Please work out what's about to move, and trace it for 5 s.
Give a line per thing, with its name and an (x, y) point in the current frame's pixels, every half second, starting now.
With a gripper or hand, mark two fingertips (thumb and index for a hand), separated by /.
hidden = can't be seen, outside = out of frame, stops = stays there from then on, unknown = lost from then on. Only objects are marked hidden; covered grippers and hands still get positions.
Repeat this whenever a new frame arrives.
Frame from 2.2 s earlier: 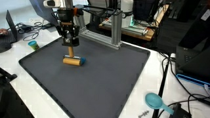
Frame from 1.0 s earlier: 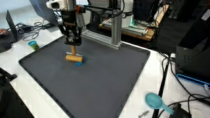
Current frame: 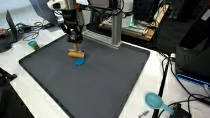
wooden roller: (76, 51) (78, 50) (82, 53) (83, 55) (82, 57) (78, 57) (72, 56) (74, 57) (75, 57) (76, 56) (77, 54)
gripper: (71, 39)/(78, 40) (73, 37)/(79, 37) (79, 40)/(85, 40) (78, 42)/(84, 41) (76, 44)/(82, 43) (73, 44)/(79, 43) (67, 41)/(73, 41) (69, 42)/(75, 43) (71, 43)/(78, 44) (72, 42)/(79, 43) (73, 41)/(79, 42)

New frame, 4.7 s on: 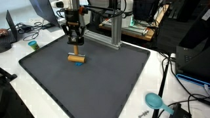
wooden roller: (76, 55) (77, 54) (78, 52) (79, 52) (80, 53) (81, 54) (81, 56) (79, 58) (74, 53) (70, 40) (68, 32)
hand on the left: (4, 34)/(8, 34) (4, 34)/(8, 34) (4, 34)/(8, 34) (4, 34)/(7, 34) (2, 34)/(5, 34) (1, 34)/(4, 33) (0, 34)/(2, 33) outside outside outside outside
gripper: (72, 42)/(79, 42) (73, 41)/(79, 41) (73, 40)/(80, 40) (75, 36)/(82, 36) (77, 37)/(84, 37) (78, 41)/(84, 41) (77, 43)/(83, 43) (76, 45)/(83, 45) (66, 36)/(72, 36) (63, 16)/(69, 17) (65, 14)/(72, 15)

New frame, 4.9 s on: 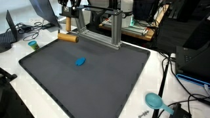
wooden roller: (68, 32) (68, 32) (68, 32) (69, 32) (73, 32) (79, 29) (88, 24) (97, 19) (99, 19) (100, 22) (100, 22)
gripper: (65, 14)/(72, 15) (65, 14)/(72, 15) (65, 14)/(72, 15) (65, 14)/(72, 15) (67, 16)/(74, 17) (74, 3)/(80, 4) outside (90, 1)/(96, 2) (94, 2)/(100, 4) (96, 5)/(102, 7) (95, 6)/(101, 7)

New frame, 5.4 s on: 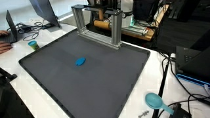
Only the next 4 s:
wooden roller: (102, 20) (105, 18) (105, 18) (105, 18) (105, 19) (106, 21) (107, 21) (106, 22) (105, 22)
gripper: (97, 4)/(103, 4) (101, 1)/(107, 2) (101, 2)/(107, 3) outside/(108, 2) (97, 4)/(108, 8) (97, 4)/(107, 7) (98, 5)/(106, 7) (97, 1)/(106, 5) (99, 0)/(108, 3)

